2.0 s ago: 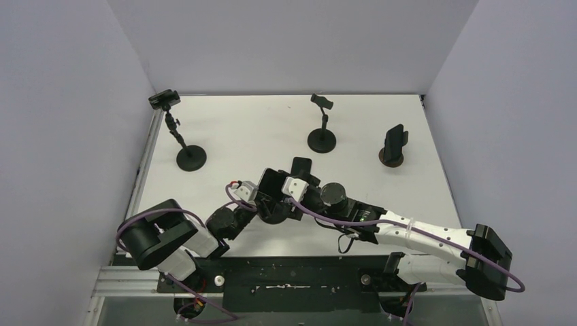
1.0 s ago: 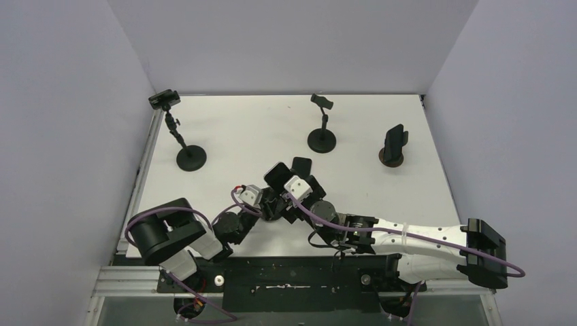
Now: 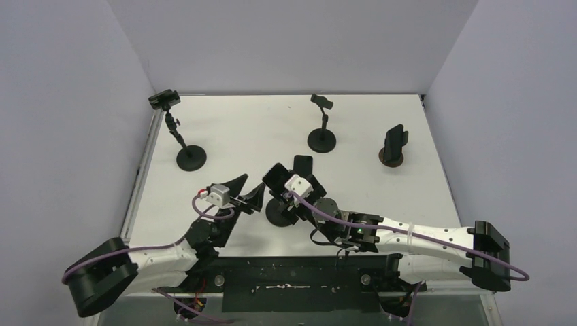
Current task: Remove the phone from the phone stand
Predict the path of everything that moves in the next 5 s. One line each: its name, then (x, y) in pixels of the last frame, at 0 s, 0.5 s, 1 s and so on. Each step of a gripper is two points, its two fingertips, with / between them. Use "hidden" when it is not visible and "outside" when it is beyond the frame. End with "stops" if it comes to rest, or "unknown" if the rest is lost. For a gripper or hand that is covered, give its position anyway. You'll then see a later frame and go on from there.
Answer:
black phone: (284, 183) (285, 182) (282, 186) (278, 193) (277, 197) stops
robot's left gripper: (248, 175)/(263, 181) (236, 178)/(252, 182) (245, 179)/(258, 184) (245, 176)/(258, 181) (238, 172)/(252, 177) (253, 181)/(266, 188) (257, 180)/(265, 183) (256, 179)/(263, 183) (261, 182)/(269, 185) (264, 180)/(270, 183) (263, 176)/(269, 179)
robot's right gripper: (282, 199)/(297, 183) (282, 200)/(298, 185) (278, 203)/(295, 189) (268, 209)/(289, 189) (270, 209)/(293, 186) (283, 218)/(298, 198) (290, 216)/(299, 203) (286, 218)/(295, 204) (279, 218)/(286, 207) (278, 210)/(280, 206) (281, 208)/(282, 207)

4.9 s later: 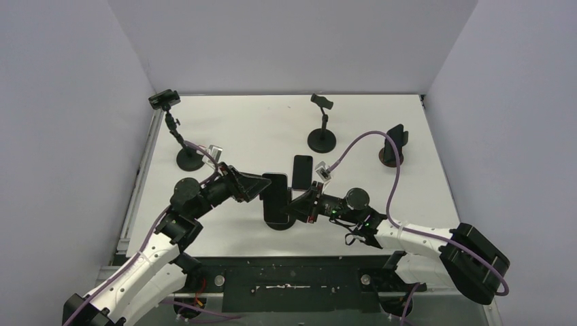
robot's left gripper: (263, 177)/(270, 179) (266, 176)/(271, 178) (270, 178)/(272, 179) (272, 177)/(273, 178) (271, 179)/(272, 179) (264, 173)/(270, 176) (234, 156)/(252, 157) (226, 156)/(245, 158) (221, 168)/(240, 170) (219, 177)/(238, 179) (219, 179)/(238, 181)
robot's right gripper: (281, 208)/(281, 207) (284, 208)/(284, 207) (284, 210)/(284, 209) (284, 210)/(284, 210) (284, 214)/(284, 210) (288, 216)/(292, 202) (302, 186)/(321, 180) (284, 214)/(307, 197) (265, 187)/(294, 173) (262, 183)/(291, 171) (258, 186)/(286, 173)

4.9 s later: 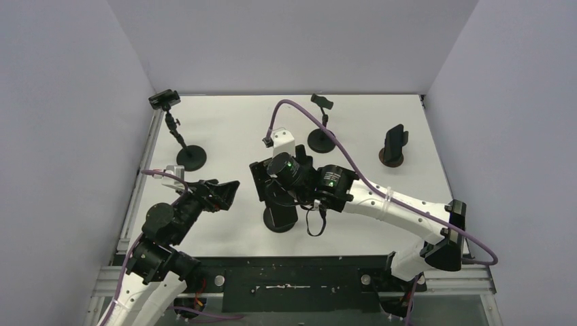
robot's left gripper: (219, 179)/(238, 181) (218, 180)/(238, 181) (218, 180)/(238, 182) (218, 180)/(237, 182) (225, 184)/(243, 186) (242, 187)/(253, 196) (263, 197)/(270, 207) (273, 197)/(278, 204) (273, 197)/(275, 200) stops

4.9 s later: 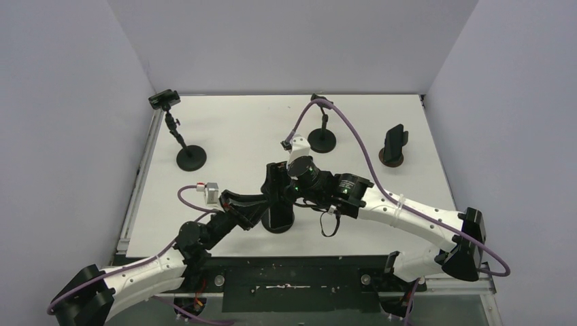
robot's left gripper: (270, 197)/(272, 200) (269, 196)/(271, 199) (269, 197)/(272, 200) (272, 194)/(278, 200) (273, 193)/(276, 195) (265, 195)/(267, 197) (265, 195)/(266, 197) (265, 194)/(267, 196) (264, 192)/(266, 195) (264, 188)/(267, 190) (263, 187)/(265, 189)

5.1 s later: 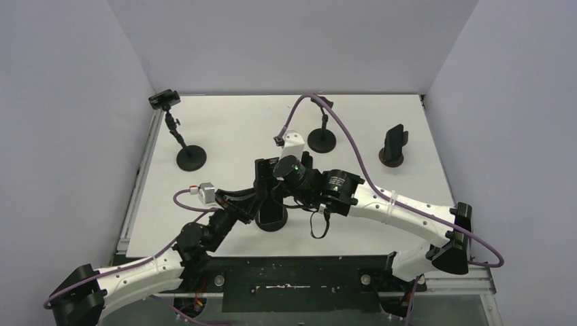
black phone stand with round base: (270, 212) (270, 212) (270, 212) (270, 212) (270, 211) (270, 211) (269, 211) (268, 210) (268, 209) (277, 204) (279, 203)

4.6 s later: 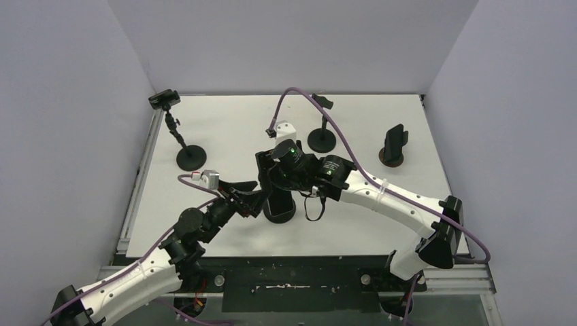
robot's right gripper: (261, 178)/(281, 170) (262, 178)/(282, 169) (263, 178)/(283, 169) (263, 172)/(290, 162) (284, 200)/(307, 185) (271, 205)/(296, 191) (263, 202)/(288, 189) (263, 196)/(286, 185) stops

